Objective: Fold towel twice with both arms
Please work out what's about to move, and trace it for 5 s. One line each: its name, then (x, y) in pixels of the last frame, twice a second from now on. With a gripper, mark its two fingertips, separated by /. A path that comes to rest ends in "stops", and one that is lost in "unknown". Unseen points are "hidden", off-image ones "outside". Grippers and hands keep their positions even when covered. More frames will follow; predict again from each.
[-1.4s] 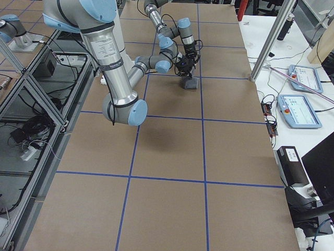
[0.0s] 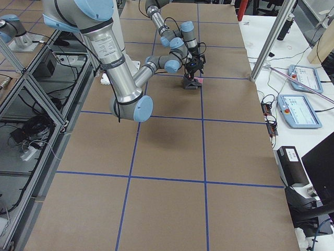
robot's left gripper: (193, 71)/(202, 69) (190, 67)/(201, 66) (185, 54)/(190, 59) (188, 41)/(187, 48) (195, 22)/(192, 29) (193, 6)/(191, 11) (188, 0)/(186, 5) outside stops
robot's right gripper: (202, 74)/(196, 81) (200, 76)/(194, 85) (200, 89)/(199, 99) (208, 110)/(211, 121) (217, 139)/(223, 153) (216, 151)/(220, 169) (208, 153)/(210, 171) stops

